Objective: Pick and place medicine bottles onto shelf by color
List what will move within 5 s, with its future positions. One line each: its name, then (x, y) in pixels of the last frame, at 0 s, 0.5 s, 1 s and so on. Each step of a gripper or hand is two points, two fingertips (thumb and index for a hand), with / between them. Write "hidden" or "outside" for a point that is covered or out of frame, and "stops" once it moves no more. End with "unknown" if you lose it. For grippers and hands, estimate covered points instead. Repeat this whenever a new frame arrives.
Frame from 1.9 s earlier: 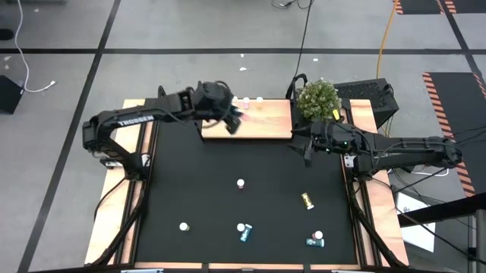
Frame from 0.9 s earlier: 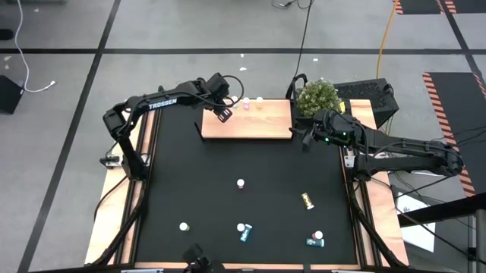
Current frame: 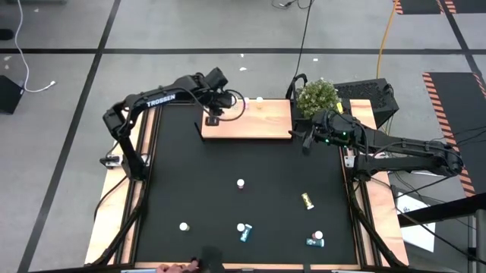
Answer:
left gripper: (226, 108)/(219, 109) (224, 113)/(216, 113) (224, 114)/(215, 114) (226, 111)/(216, 111) (232, 95)/(223, 103) (241, 108)/(233, 120) (252, 140)/(245, 154) (246, 167)/(236, 181) (228, 179)/(216, 191) (209, 195)/(196, 207) (205, 208)/(193, 221)
right gripper: (289, 131)/(289, 133) (289, 131)/(289, 133) (289, 132)/(289, 134) (289, 134)/(289, 136) (290, 134)/(290, 136) (290, 149)/(289, 153) (289, 172)/(288, 181) (293, 189)/(291, 199) (296, 192)/(294, 200) (279, 203)/(275, 213) (261, 214)/(259, 224)
operator's hand: (195, 263)/(161, 267) (193, 260)/(156, 263) (190, 260)/(153, 267) (189, 259)/(157, 269) (192, 259)/(178, 270) outside outside outside outside outside outside

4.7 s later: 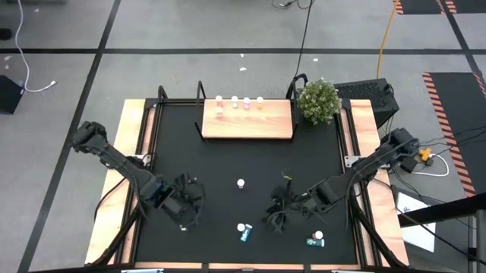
white-capped bottle with teal label: (246, 233) hidden hidden hidden hidden hidden hidden hidden hidden (257, 174) (264, 161)
left gripper: (201, 203)/(188, 215) (208, 212)/(195, 225) (214, 221)/(202, 235) (218, 226)/(207, 240) (218, 226)/(207, 240) (219, 224)/(209, 238) (222, 217)/(214, 233) (224, 207)/(218, 223) (228, 190)/(224, 206) (244, 161)/(242, 177) (259, 143)/(256, 158)
right gripper: (267, 210)/(262, 221) (257, 217)/(257, 227) (247, 223)/(251, 233) (242, 225)/(249, 233) (245, 218)/(249, 225) (245, 215)/(249, 221) (243, 216)/(247, 222) (245, 213)/(249, 220) (253, 200)/(255, 207) (259, 172)/(257, 179) (264, 160)/(262, 167)

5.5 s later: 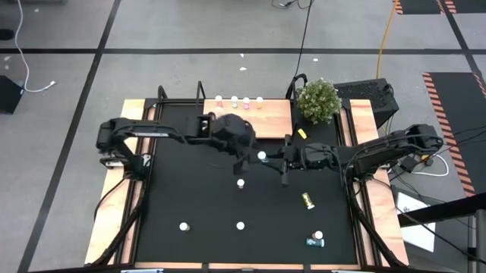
white-capped bottle with teal label: (264, 157) (264, 155) (262, 150) (260, 144) (253, 134) (245, 123) (237, 112) stops
left gripper: (259, 147)/(253, 162) (264, 150)/(258, 162) (263, 146)/(259, 155) (262, 141)/(259, 148) (256, 132)/(252, 138) (248, 122)/(243, 127) (240, 111)/(233, 115) (239, 109)/(231, 113) (241, 108)/(229, 113) (238, 99)/(235, 111) (243, 135)/(243, 151)
right gripper: (265, 156)/(263, 163) (265, 155)/(263, 162) (265, 151)/(263, 160) (265, 148)/(263, 159) (267, 143)/(264, 155) (270, 138)/(266, 149) (274, 132)/(268, 143) (274, 132)/(269, 142) (274, 133)/(269, 143) (279, 149)/(273, 159) (272, 167)/(272, 180)

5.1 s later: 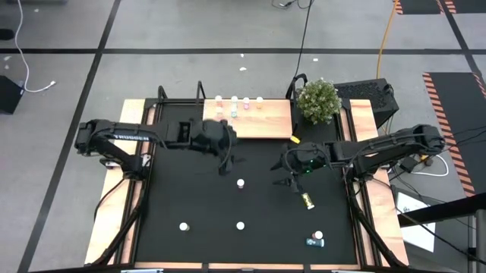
white-capped bottle with pink label: (241, 184) (241, 184) (241, 184) (239, 186) (244, 185) (251, 174) (258, 162) (259, 157) (259, 156) (258, 148) (252, 126)
left gripper: (245, 143)/(244, 160) (235, 171)/(232, 187) (231, 176)/(229, 192) (230, 172)/(229, 189) (231, 168)/(229, 184) (242, 160)/(239, 176) (256, 153)/(251, 167) (261, 151)/(257, 163) (261, 153)/(258, 161) (260, 146)/(258, 153) (256, 124)/(253, 130)
right gripper: (270, 169)/(272, 183) (251, 177)/(254, 190) (244, 182)/(247, 195) (239, 184)/(240, 195) (243, 183)/(243, 191) (250, 173)/(250, 180) (257, 160)/(256, 167) (258, 155)/(257, 162) (258, 154)/(257, 162) (259, 147)/(257, 157) (274, 124)/(267, 137)

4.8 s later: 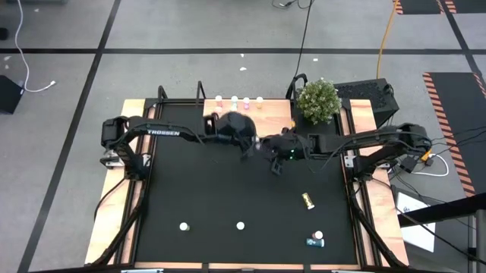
white-capped bottle with pink label: (257, 143) (249, 112) (247, 102) (245, 111) (247, 114) (246, 112) (246, 112) hidden hidden (246, 112) (246, 112)
left gripper: (260, 140)/(257, 147) (253, 110)/(250, 116) (250, 100)/(246, 105) (249, 110)/(242, 114) (250, 113)/(244, 116) (250, 111)/(243, 114) (252, 109)/(241, 114) (253, 112)/(245, 122) (254, 121)/(253, 136) (252, 147)/(249, 163) (249, 160)/(246, 176)
right gripper: (259, 141)/(257, 153) (281, 113)/(272, 125) (282, 107)/(274, 118) (283, 108)/(275, 119) (283, 108)/(275, 119) (283, 108)/(275, 119) (283, 108)/(275, 119) (292, 130)/(290, 142) (306, 167)/(316, 181) (301, 192)/(317, 195) (304, 201)/(315, 200)
operator's hand: outside outside (222, 263)/(209, 271) (221, 265)/(210, 271) (225, 262)/(199, 270) (223, 258)/(194, 266) (222, 256)/(193, 267) outside outside outside outside

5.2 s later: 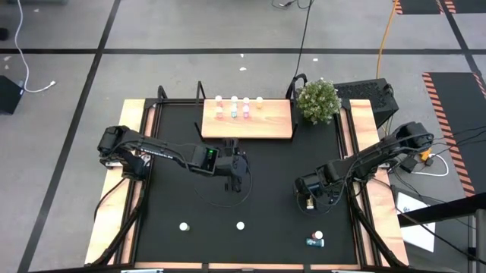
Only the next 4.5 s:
white-capped bottle with yellow label: (310, 202) (289, 178) (271, 155) (268, 139) (267, 134) (267, 133) (267, 135) (267, 135) (267, 134) (266, 130)
left gripper: (248, 163)/(245, 179) (255, 150)/(252, 165) (263, 137)/(259, 152) (269, 129)/(265, 145) (269, 126)/(266, 141) (267, 125)/(266, 139) (267, 126)/(267, 138) (267, 128)/(266, 139) (267, 129)/(267, 137) (266, 124)/(266, 131)
right gripper: (306, 202)/(314, 200) (288, 177)/(290, 180) (273, 154)/(270, 160) (270, 138)/(267, 144) (269, 133)/(267, 140) stops

